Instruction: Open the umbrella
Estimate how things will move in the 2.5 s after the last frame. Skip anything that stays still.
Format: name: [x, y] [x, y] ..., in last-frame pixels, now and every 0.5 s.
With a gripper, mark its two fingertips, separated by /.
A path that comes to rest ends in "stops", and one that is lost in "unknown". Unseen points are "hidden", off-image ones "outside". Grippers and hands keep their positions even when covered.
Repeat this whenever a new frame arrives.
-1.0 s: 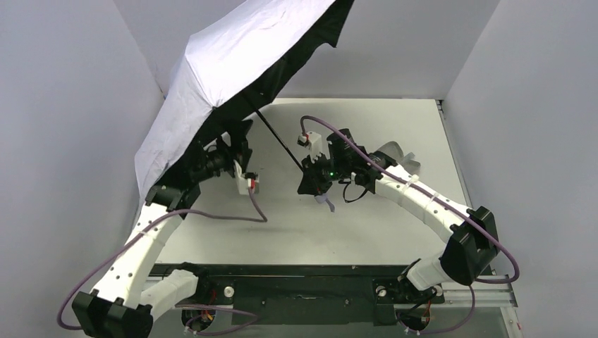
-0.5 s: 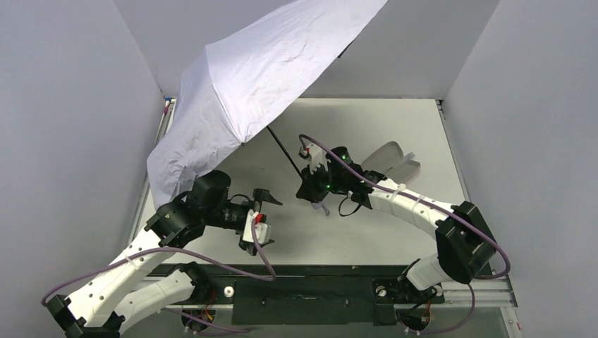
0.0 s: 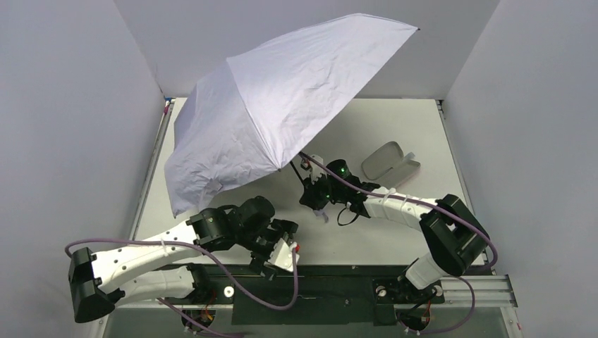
lavender umbrella: [277, 114] [283, 133] [285, 139] [294, 134] [299, 134] [299, 138]
robot's left gripper: [292, 238]/[278, 269] [292, 248]/[272, 277] [284, 277]/[254, 300] [292, 205]/[282, 249] [250, 105]/[267, 153] [156, 99]/[180, 88]
robot's right gripper: [299, 201]/[301, 200] [298, 209]/[310, 195] [316, 210]/[331, 191] [347, 194]/[369, 177] [364, 182]/[389, 168] [391, 145]/[421, 143]

